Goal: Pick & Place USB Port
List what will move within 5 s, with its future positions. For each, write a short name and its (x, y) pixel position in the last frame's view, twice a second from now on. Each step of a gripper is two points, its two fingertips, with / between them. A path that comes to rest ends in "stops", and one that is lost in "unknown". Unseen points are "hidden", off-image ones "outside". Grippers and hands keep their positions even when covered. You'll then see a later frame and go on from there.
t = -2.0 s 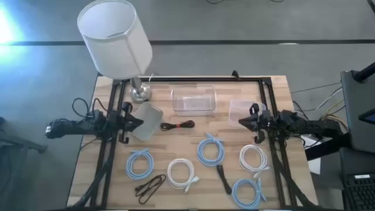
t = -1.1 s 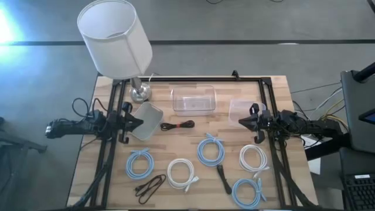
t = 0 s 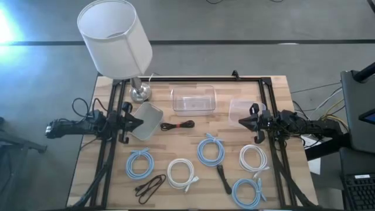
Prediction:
robot's left gripper: (144, 122)/(144, 123) (144, 122)/(144, 123) (144, 122)/(144, 123) (144, 121)/(144, 121) (144, 118)/(144, 118) (144, 118)/(144, 118) (144, 118)/(144, 119) (147, 117)/(147, 122) (148, 117)/(148, 123) (151, 133)/(150, 138) (143, 152)/(143, 156)
robot's right gripper: (238, 122)/(238, 121) (238, 122)/(238, 121) (238, 122)/(238, 122) (238, 122)/(238, 122) (239, 122)/(238, 121) (238, 122)/(238, 121) (238, 122)/(238, 122) (246, 116)/(246, 115) (247, 114)/(247, 109) (226, 117)/(226, 109) (213, 120)/(213, 113)

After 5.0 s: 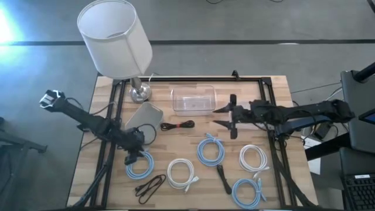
coiled blue cable: (140, 164) (140, 164) (140, 164) (141, 165) (147, 165) (148, 148) (147, 126) (144, 118) (141, 121) stops
robot's left gripper: (143, 152)/(143, 156) (132, 155)/(133, 158) (132, 155)/(135, 159) (134, 158)/(135, 159) (141, 158)/(142, 158) (145, 128)/(146, 129) (138, 112)/(139, 113) (132, 116)/(133, 117) (131, 115)/(135, 118) (141, 110)/(145, 114) (165, 118)/(167, 123)
robot's right gripper: (213, 120)/(213, 113) (210, 122)/(210, 114) (210, 122)/(210, 114) (210, 122)/(210, 114) (210, 122)/(210, 114) (210, 122)/(210, 114) (210, 122)/(210, 114) (210, 122)/(210, 114) (210, 122)/(210, 115) (212, 125)/(212, 118) (212, 135)/(212, 129)

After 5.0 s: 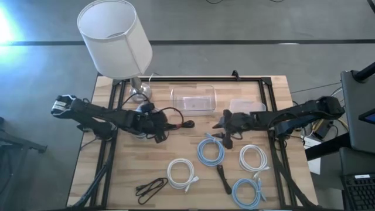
coiled blue cable: (211, 151) (211, 151) (212, 150) (210, 152) (201, 141) (194, 132) (194, 134) (193, 135) (191, 134) (185, 129) (174, 124)
robot's left gripper: (165, 118)/(167, 123) (171, 123)/(172, 128) (171, 123)/(172, 128) (173, 123)/(175, 128) (184, 131)/(186, 135) (184, 131)/(186, 135) (184, 129)/(186, 133) (184, 128)/(186, 132) (186, 130)/(186, 130) (183, 129)/(183, 129) (163, 117)/(163, 117)
robot's right gripper: (212, 135)/(212, 129) (215, 141)/(216, 136) (215, 144)/(216, 138) (210, 142)/(211, 140) (196, 124)/(197, 122) (195, 124)/(195, 122) (196, 125)/(196, 123) (194, 128)/(194, 125) (192, 128)/(193, 125) (195, 129)/(195, 123) (199, 127)/(199, 120)

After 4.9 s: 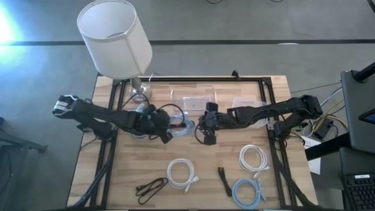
coiled blue cable: (179, 125) (152, 119) (145, 119) (141, 123) stops
robot's left gripper: (169, 120)/(169, 120) (140, 111)/(140, 111) (135, 121)/(135, 121) (133, 123)/(135, 125) (131, 120)/(135, 123) (144, 115)/(148, 119) (163, 118)/(165, 123) (165, 118)/(167, 122) stops
robot's right gripper: (198, 128)/(199, 120) (200, 128)/(201, 121) (200, 128)/(201, 121) (200, 128)/(201, 121) (200, 128)/(201, 121) (202, 130)/(203, 123) (219, 136)/(220, 130) (238, 144)/(240, 138) (250, 149)/(253, 143) stops

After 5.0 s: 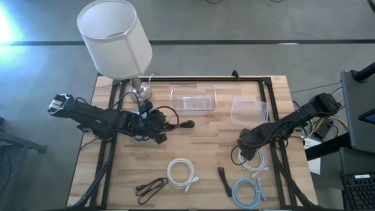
coiled white cable: (253, 159) (238, 156) (234, 136) (235, 114) (245, 102) (251, 104) (251, 108) (251, 110) stops
robot's left gripper: (166, 116)/(168, 121) (166, 116)/(168, 121) (166, 116)/(168, 121) (166, 116)/(168, 121) (166, 116)/(168, 120) (166, 115)/(168, 120) (166, 115)/(168, 120) (165, 116)/(167, 120) (165, 116)/(167, 120) (167, 123)/(169, 128) (176, 141)/(177, 146)
robot's right gripper: (250, 149)/(252, 145) (243, 147)/(244, 146) (240, 129)/(240, 129) (246, 105)/(246, 105) (259, 96)/(260, 95) (263, 100)/(263, 100) (260, 102)/(262, 101) (256, 105)/(261, 101) (244, 109)/(249, 104) (231, 123)/(235, 117) (224, 129)/(227, 123)

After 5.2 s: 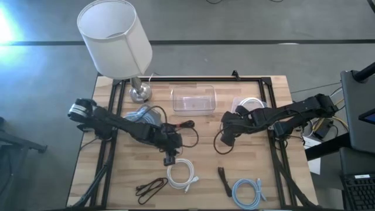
coiled white cable: (182, 174) (182, 175) (182, 175) (186, 165) (191, 154) (200, 141) (203, 137) (204, 136) (205, 135) (214, 130) (225, 121)
robot's left gripper: (180, 149)/(180, 153) (180, 158)/(180, 163) (179, 161)/(179, 165) (181, 159)/(181, 159) (190, 139)/(190, 140) (197, 127)/(197, 129) (200, 125)/(200, 126) (200, 125)/(200, 127) (199, 123)/(200, 129) (192, 117)/(194, 123) (176, 111)/(178, 117)
robot's right gripper: (224, 128)/(227, 123) (223, 128)/(226, 123) (221, 129)/(224, 123) (217, 130)/(220, 124) (211, 135)/(213, 130) (207, 136)/(209, 130) (207, 134)/(208, 130) (208, 132)/(209, 132) (209, 132)/(210, 132) (219, 127)/(219, 126) (231, 117)/(232, 116)

